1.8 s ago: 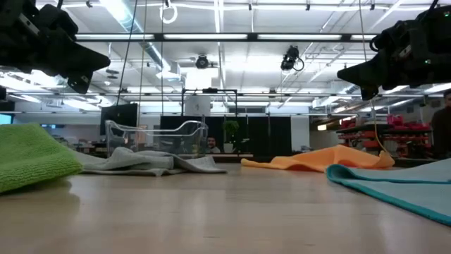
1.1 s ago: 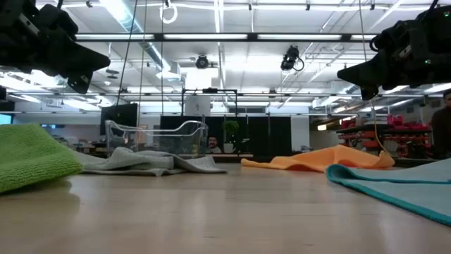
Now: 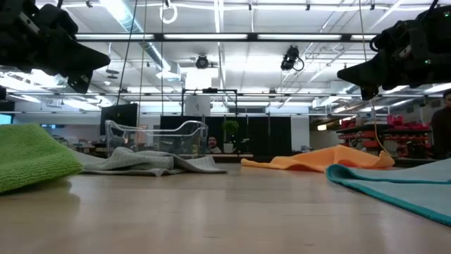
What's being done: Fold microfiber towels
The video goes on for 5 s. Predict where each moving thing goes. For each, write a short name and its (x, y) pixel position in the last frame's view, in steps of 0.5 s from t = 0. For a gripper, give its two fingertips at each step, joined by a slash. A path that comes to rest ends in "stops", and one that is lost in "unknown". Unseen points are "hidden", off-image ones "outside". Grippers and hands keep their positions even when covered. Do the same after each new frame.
clear plastic bin: (156, 143) (156, 143) (156, 143) (156, 143) (156, 143) (156, 143) (156, 143) (155, 143) (170, 143) (162, 143) (153, 143)
robot's left gripper: (111, 63)/(110, 61) (119, 29)/(119, 26) (117, 26)/(117, 23) (129, 48)/(129, 45) (174, 40)/(177, 35) (230, 84)/(236, 78) (251, 123)/(258, 120) (243, 138)/(251, 135) (257, 138)/(269, 131) (236, 145)/(247, 143) (218, 147)/(228, 146)
robot's right gripper: (337, 75)/(336, 76) (336, 64)/(336, 65) (345, 11)/(344, 12) (338, 33)/(338, 33) (340, 75)/(343, 77) (341, 112)/(346, 114) (341, 116)/(346, 118) (339, 114)/(343, 117) (336, 111)/(340, 114) stops

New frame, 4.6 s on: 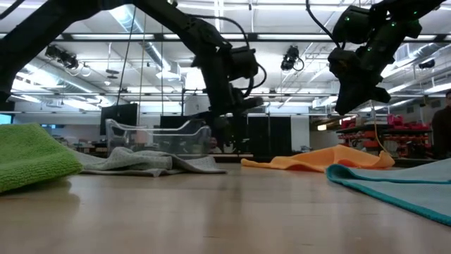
clear plastic bin: (159, 143) (151, 143) (137, 143) (131, 143) (128, 143) stops
robot's left gripper: (227, 147)/(237, 145) (216, 147)/(226, 145) (205, 146)/(214, 145) (199, 146)/(206, 145) (236, 129)/(243, 126) (239, 150)/(248, 148) (242, 152)/(252, 148) (240, 153)/(250, 150) (234, 155)/(244, 153) (238, 155)/(250, 151) (249, 160)/(261, 155)
robot's right gripper: (336, 111)/(340, 114) (336, 111)/(340, 114) (336, 111)/(340, 114) (335, 110)/(339, 114) (337, 111)/(341, 115) (356, 109)/(361, 112) (356, 106)/(360, 110) (343, 96)/(347, 101) (332, 84)/(336, 89) (332, 85)/(336, 90) (339, 98)/(342, 104)

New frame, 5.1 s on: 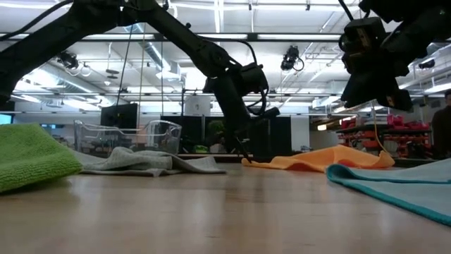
robot's left gripper: (251, 162)/(263, 157) (242, 166)/(255, 162) (233, 154)/(245, 151) (229, 156)/(240, 153) (229, 156)/(241, 153) (229, 157)/(241, 153) (240, 161)/(251, 157) (236, 163)/(245, 161) (248, 168)/(256, 165) (259, 159)/(260, 159) (264, 140)/(264, 140)
robot's right gripper: (341, 100)/(345, 107) (343, 99)/(347, 105) (348, 104)/(352, 110) (347, 105)/(351, 110) (344, 101)/(347, 107) (341, 99)/(344, 105) (341, 97)/(345, 104) (341, 97)/(345, 103) (342, 97)/(346, 104) (334, 103)/(339, 108) (328, 111)/(332, 114)

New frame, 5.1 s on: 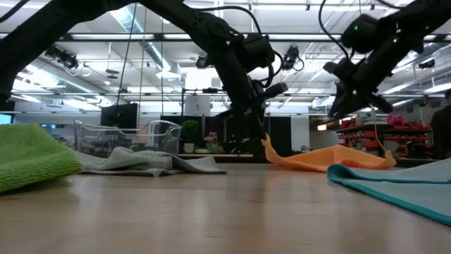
orange microfiber towel: (327, 158) (324, 157) (313, 153) (305, 149) (307, 146) (309, 144) (311, 144) (312, 143) (314, 141) (318, 140) (321, 135)
robot's left gripper: (264, 140)/(265, 140) (260, 143)/(260, 143) (249, 122)/(249, 122) (265, 105)/(265, 105) (274, 97)/(275, 97) (276, 94)/(276, 94) (283, 85)/(283, 85) (284, 84)/(284, 84) (290, 76)/(290, 75) (293, 69)/(294, 69) (295, 68)/(295, 68)
robot's right gripper: (330, 116)/(335, 120) (335, 136)/(345, 141) (333, 118)/(341, 125) (323, 107)/(330, 116) (317, 125)/(322, 130) (293, 134)/(299, 135) (279, 126)/(287, 129) (290, 124)/(298, 126) (295, 126)/(304, 128) (291, 124)/(298, 126) (322, 132)/(329, 132)

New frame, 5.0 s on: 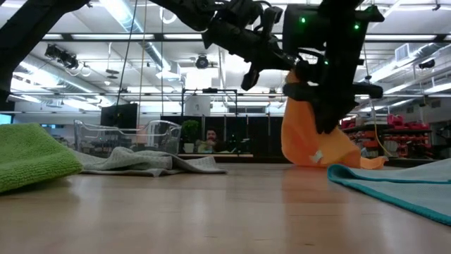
orange microfiber towel: (321, 135) (330, 131) (333, 128) (326, 127) (321, 128) (316, 129) (311, 130) (306, 129) (301, 128) stops
robot's left gripper: (295, 68)/(295, 68) (294, 69)/(294, 69) (296, 62)/(296, 62) (291, 62)/(291, 62) (288, 60)/(288, 60) (290, 55)/(290, 55) (287, 51)/(287, 51) (276, 47)/(276, 47) (275, 48)/(275, 48) stops
robot's right gripper: (322, 132)/(329, 132) (349, 122)/(356, 120) (347, 109)/(355, 108) (343, 97)/(350, 96) (345, 97)/(352, 97) (362, 115)/(367, 114) (407, 117)/(412, 115) (397, 139)/(403, 138) (398, 139)/(404, 140) (400, 154)/(410, 155) (396, 153)/(407, 154)

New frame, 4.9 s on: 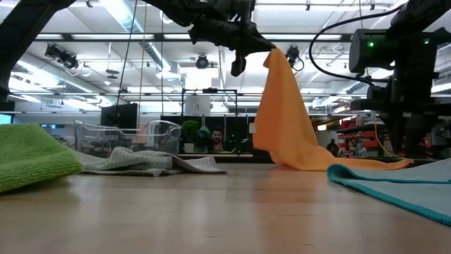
orange microfiber towel: (299, 128) (292, 129) (287, 129) (281, 130) (276, 130) (268, 139) (270, 156) stops
robot's left gripper: (275, 49)/(275, 48) (264, 52)/(264, 52) (261, 51)/(261, 51) (262, 51)/(262, 50) (262, 52)/(262, 49) (243, 78)/(245, 75) (217, 99)/(221, 94) (209, 128)/(215, 123) (215, 138)/(225, 133) (209, 158)/(220, 154) (219, 156)/(231, 151)
robot's right gripper: (397, 153)/(407, 154) (399, 157)/(410, 158) (394, 170)/(405, 172) (377, 166)/(387, 168) (362, 161)/(363, 161) (346, 146)/(346, 146) (349, 147)/(349, 147) (344, 144)/(344, 144) (339, 142)/(339, 142) stops

